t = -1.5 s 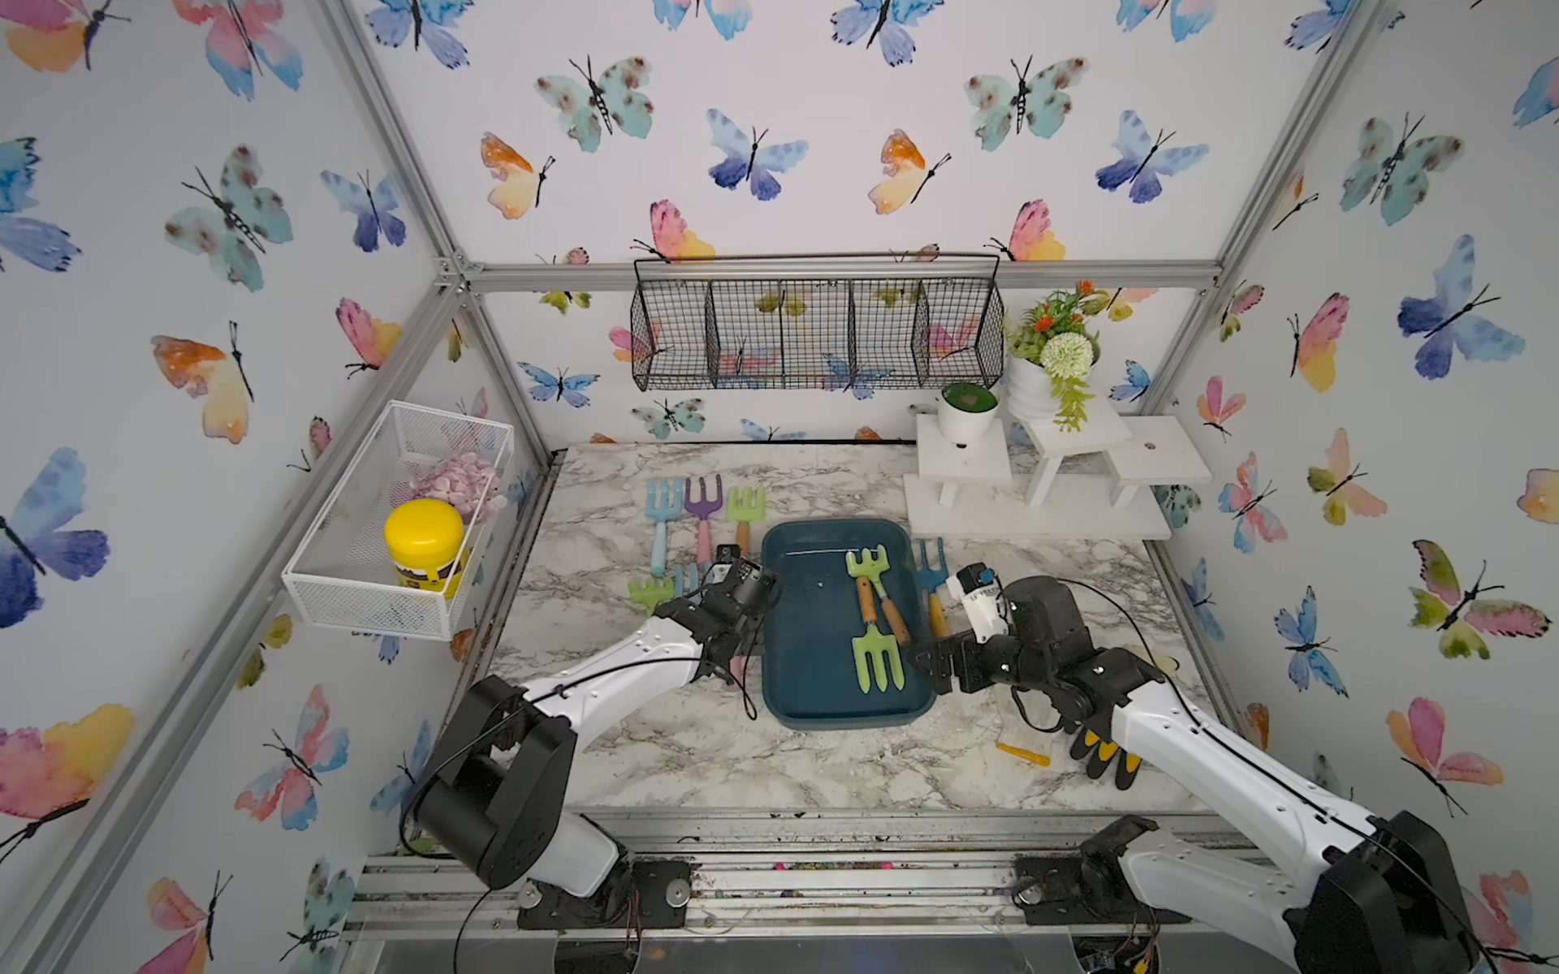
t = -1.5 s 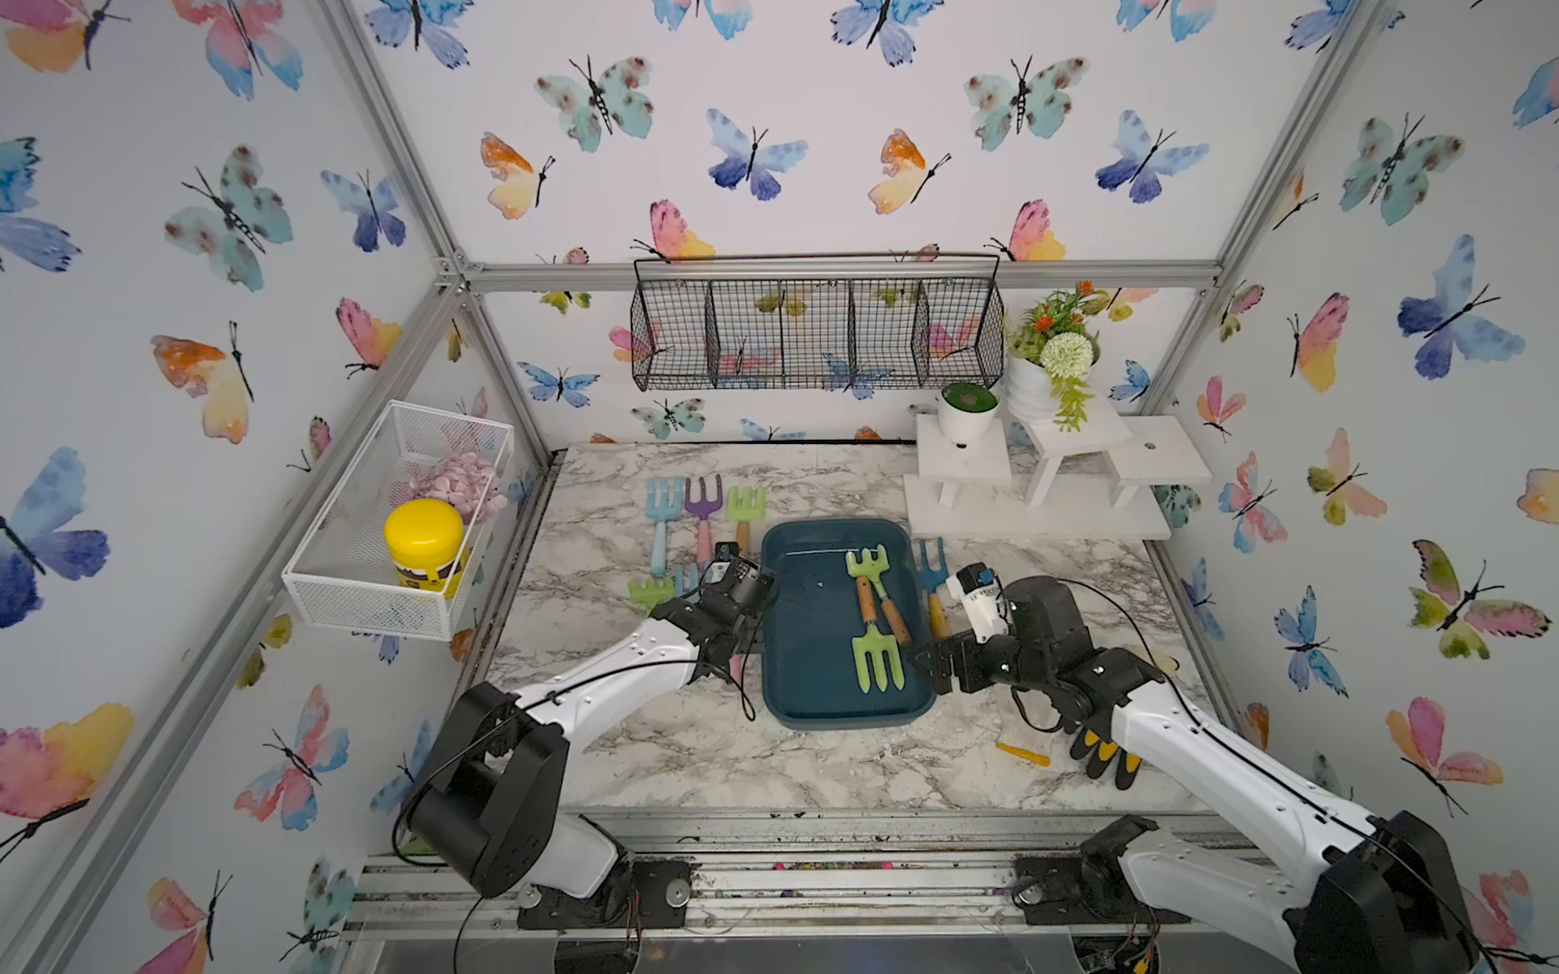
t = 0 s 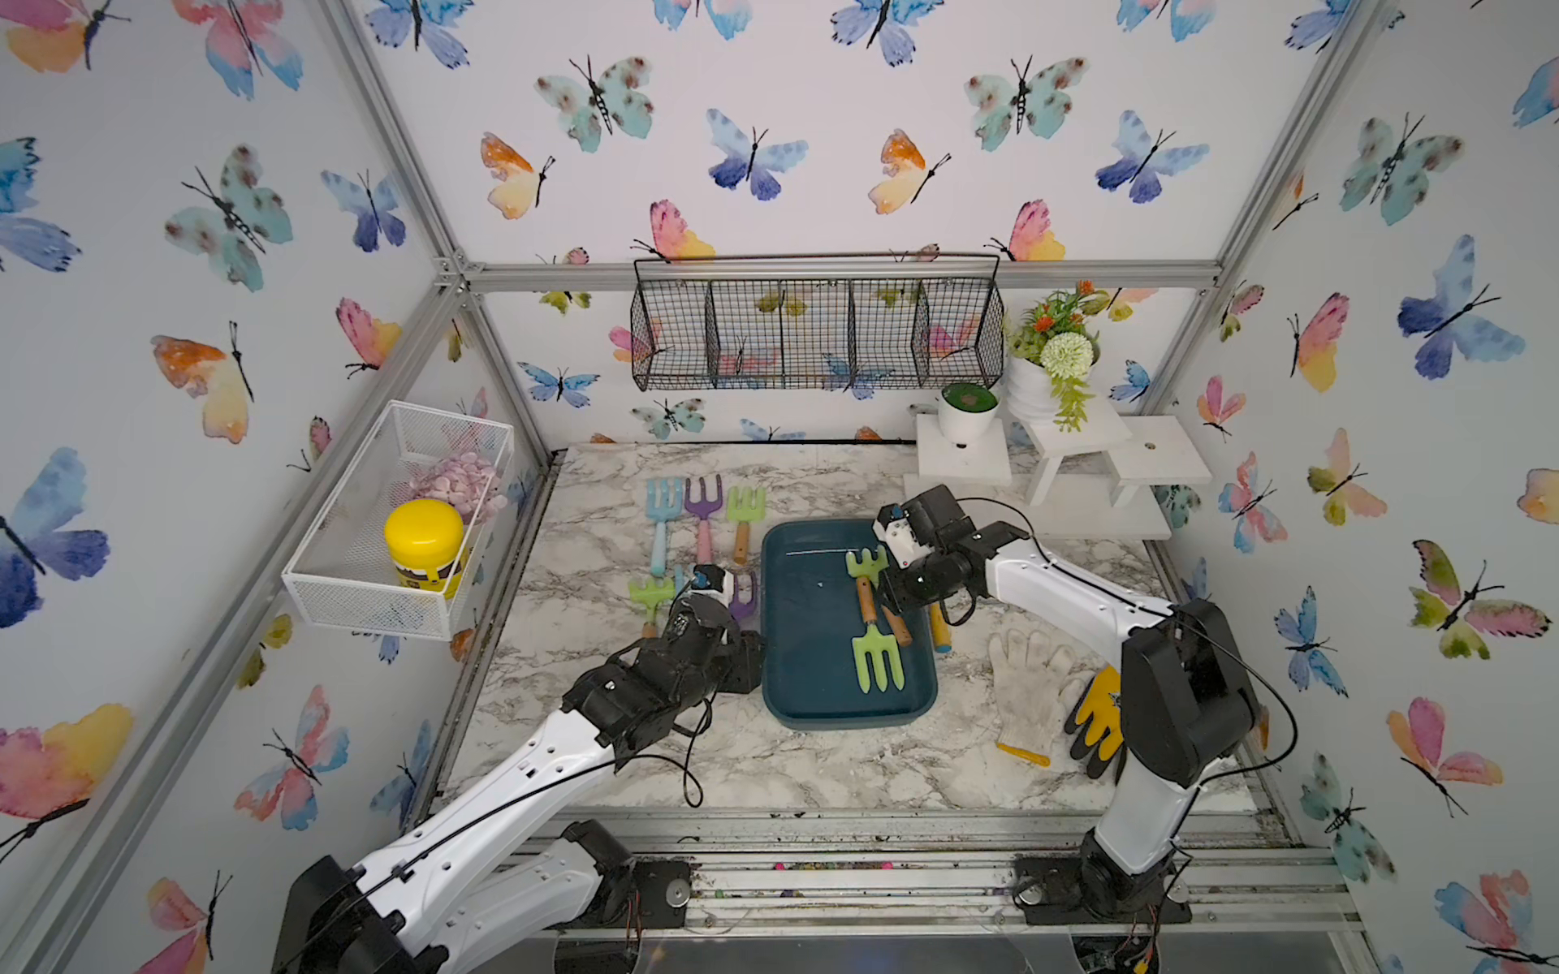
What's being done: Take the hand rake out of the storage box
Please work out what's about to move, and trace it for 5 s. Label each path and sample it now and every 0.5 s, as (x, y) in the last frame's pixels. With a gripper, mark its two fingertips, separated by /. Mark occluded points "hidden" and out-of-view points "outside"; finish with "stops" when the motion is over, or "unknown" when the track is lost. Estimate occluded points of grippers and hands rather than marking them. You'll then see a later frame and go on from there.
left gripper: (758, 640)/(758, 674) (760, 644)/(758, 678) (762, 645)/(758, 679) (763, 645)/(758, 679) (770, 645)/(764, 681) (778, 647)/(770, 683) (785, 648)/(775, 684) (789, 649)/(779, 686) (792, 650)/(782, 687) stops
right gripper: (892, 614)/(877, 587) (883, 628)/(870, 601) (884, 631)/(870, 608) (878, 629)/(870, 607) (869, 628)/(870, 606) (866, 627)/(872, 608) (865, 625)/(875, 609) (865, 623)/(876, 610) (867, 621)/(879, 611) (879, 606)/(892, 599) (899, 616)/(911, 609)

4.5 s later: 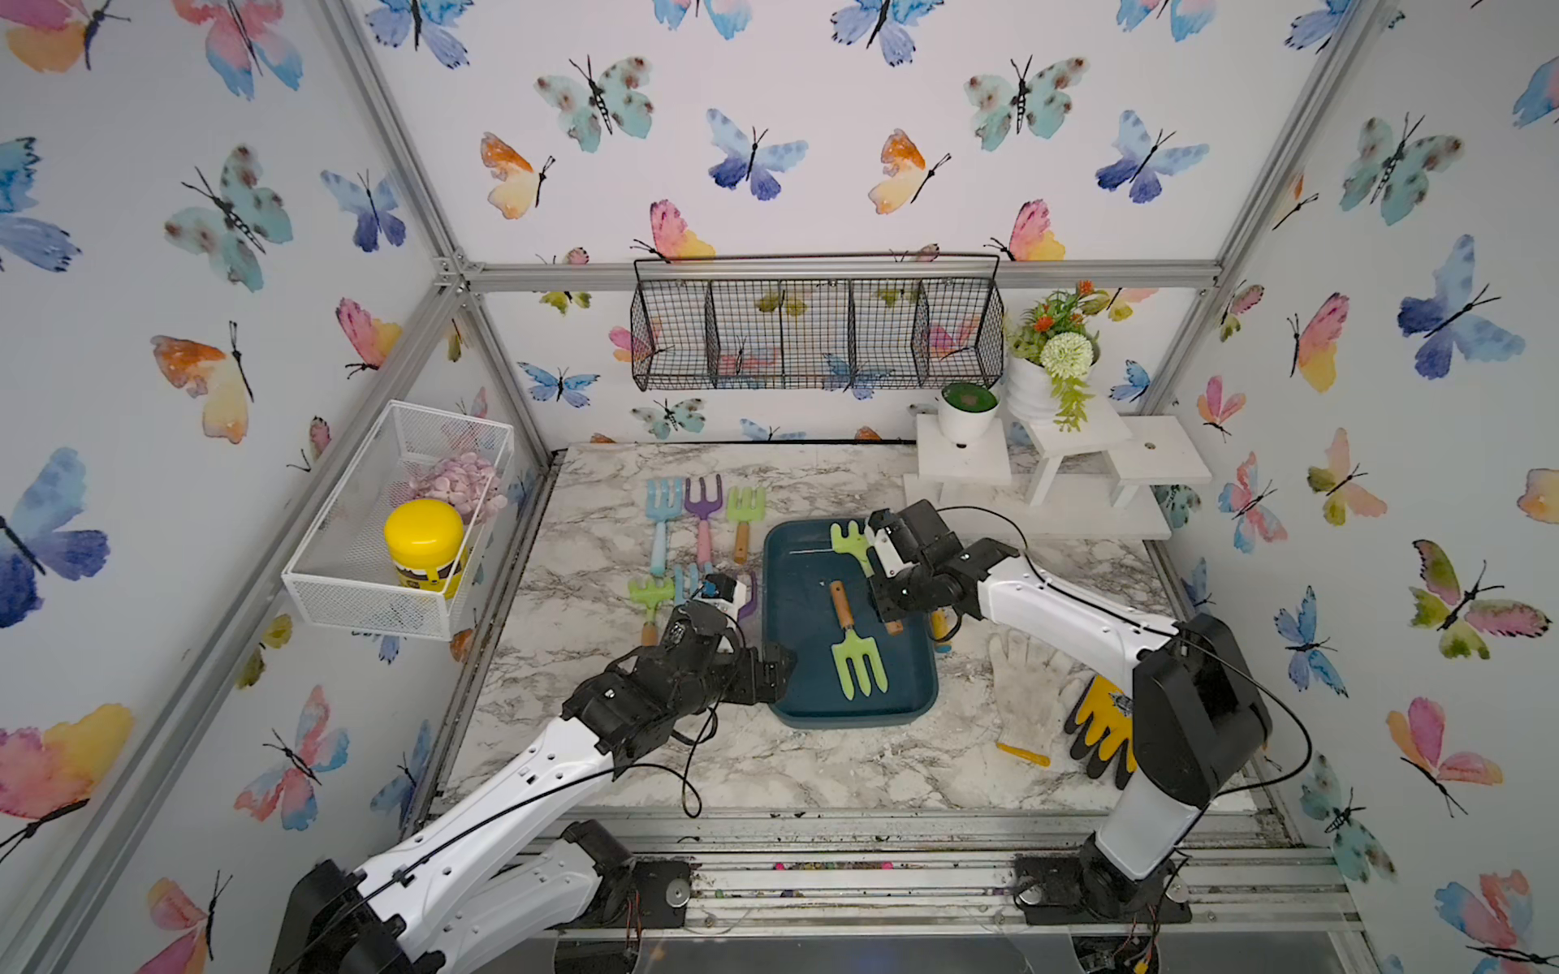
green rake with wooden handle: (870, 572) (889, 580) (938, 584) (979, 589) stops
left gripper: (794, 653)/(784, 689) (801, 655)/(789, 692) (831, 650)/(818, 687) (860, 647)/(843, 683) (869, 645)/(854, 681) (867, 653)/(852, 687) (865, 657)/(848, 691) (865, 657)/(848, 692) (865, 657)/(848, 692) (858, 656)/(842, 690) (848, 651)/(833, 687)
right gripper: (879, 606)/(892, 599) (899, 616)/(911, 609) (940, 618)/(952, 614) (979, 618)/(993, 613) (976, 622)/(990, 618) (973, 618)/(987, 613) (976, 616)/(991, 612) (979, 616)/(993, 611) (973, 620)/(980, 599) (966, 610)/(964, 583) (960, 601)/(946, 571)

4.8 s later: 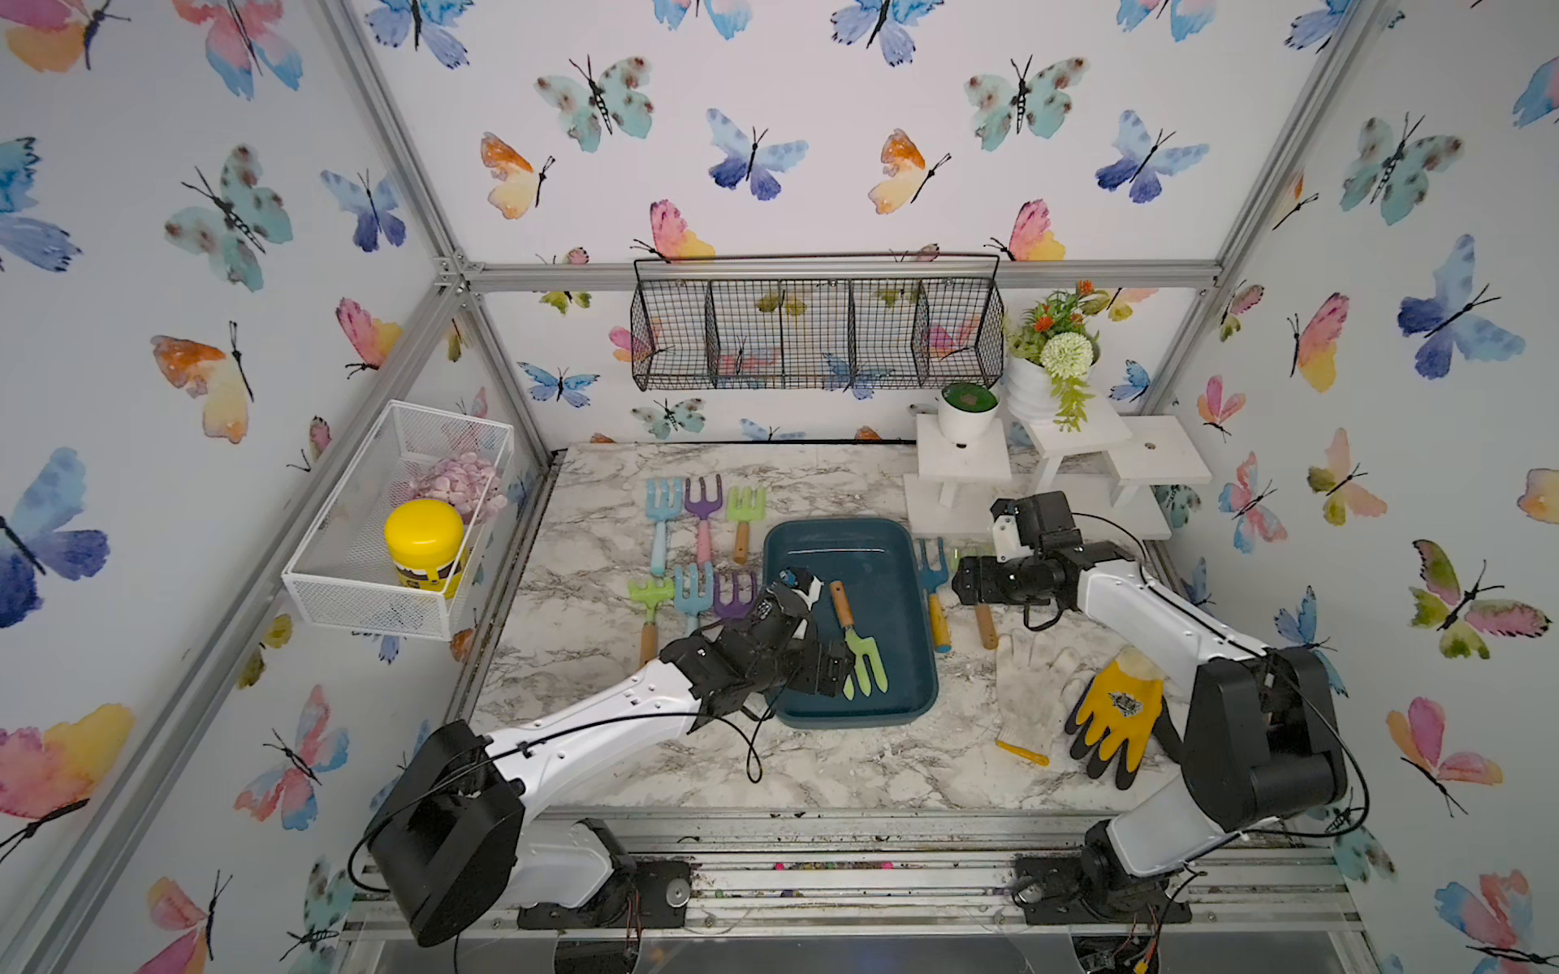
green fork with wooden handle: (853, 643) (853, 643) (853, 643) (853, 643) (853, 643) (856, 641) (857, 620) (855, 590) (851, 579) stops
left gripper: (853, 655)/(838, 689) (834, 648)/(821, 685) (798, 648)/(790, 690) (792, 649)/(784, 692) (790, 648)/(780, 690) (783, 648)/(775, 689) (790, 646)/(779, 689) (814, 637)/(799, 680) (833, 626)/(814, 669) (845, 618)/(823, 659) (846, 608)/(825, 643)
right gripper: (962, 601)/(955, 572) (947, 609)/(928, 580) (895, 637)/(876, 615) (849, 623)/(834, 597) (847, 621)/(834, 598) (843, 618)/(843, 603) (843, 590)/(852, 581) (845, 553)/(851, 542) (845, 537)/(846, 523) stops

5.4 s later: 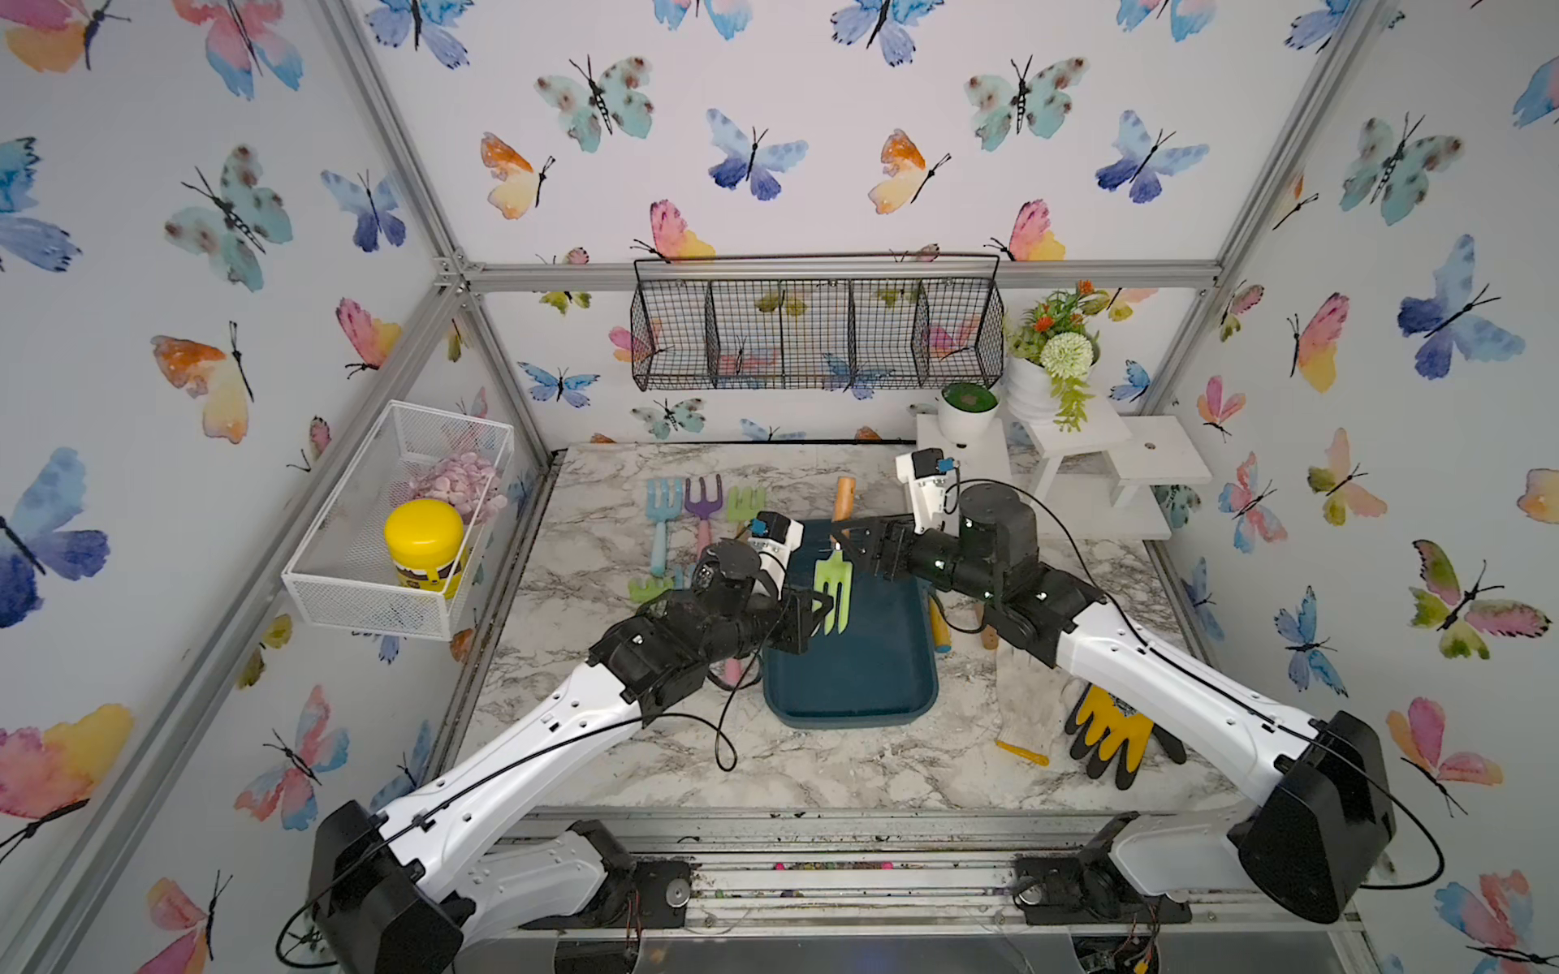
green fork with wooden handle: (835, 562) (809, 565) (807, 589) (806, 606) (803, 615) (796, 620) (817, 627) (825, 628) (838, 611) (850, 597) (868, 580)
left gripper: (833, 597)/(818, 623) (801, 584)/(796, 599) (797, 605)/(790, 617) (796, 620)/(789, 632) (794, 629)/(787, 638) (787, 632)/(780, 642) (803, 641)/(796, 651) (808, 639)/(801, 649) (824, 613)/(817, 631) (806, 567)/(793, 597) (763, 532)/(741, 562)
right gripper: (840, 543)/(835, 526) (872, 616)/(845, 582) (882, 630)/(864, 606) (871, 636)/(858, 605) (845, 624)/(840, 590) (835, 618)/(831, 581) (841, 614)/(845, 578) (847, 614)/(848, 579) (854, 609)/(855, 593) (867, 608)/(870, 594) (886, 598)/(892, 587)

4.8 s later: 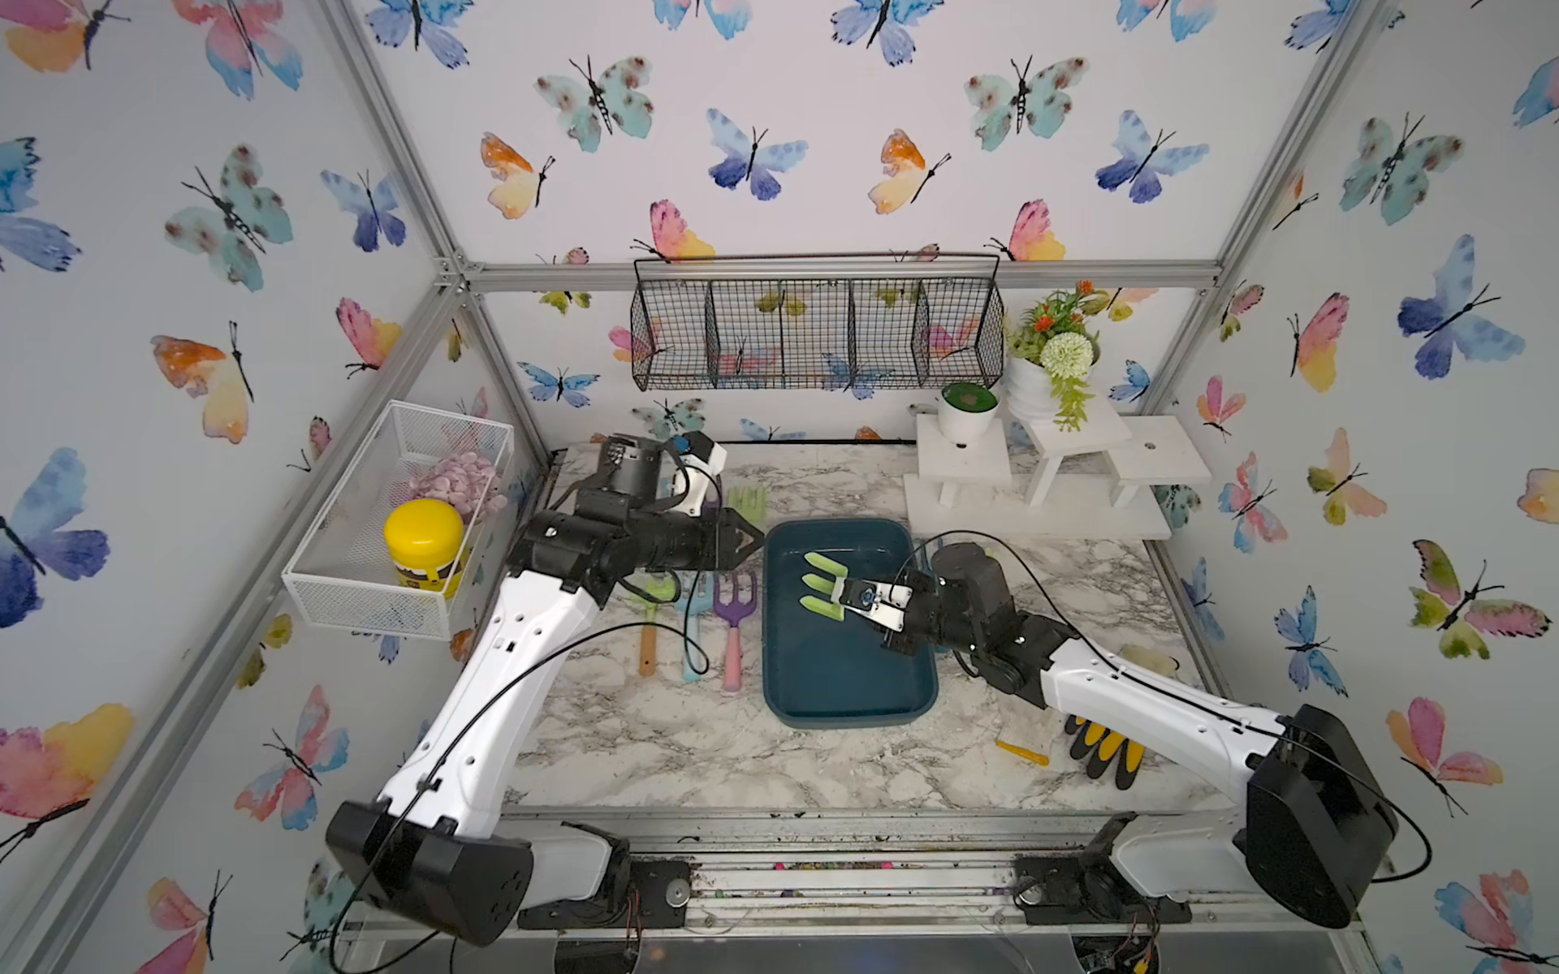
green fork with wooden handle: (857, 594) (884, 558) (928, 531) (1000, 528) (1014, 542) (1012, 552) (1014, 570) stops
left gripper: (765, 533)/(743, 560) (761, 531)/(739, 566) (760, 548)/(736, 589) (760, 553)/(736, 594) (754, 561)/(730, 602) (751, 566)/(727, 606) (750, 567)/(726, 606) (733, 566)/(719, 606) (679, 587)/(681, 628) (658, 599)/(667, 640) (663, 597)/(672, 639)
right gripper: (877, 606)/(882, 594) (899, 586)/(908, 576) (935, 566)/(947, 559) (999, 559)/(1013, 555) (1011, 565)/(1026, 563) (1009, 572)/(1024, 570) (1010, 586)/(1027, 582) (1005, 593)/(1013, 572) (1012, 582)/(1012, 548) (1013, 614)/(1017, 576) (1008, 638)/(1014, 597)

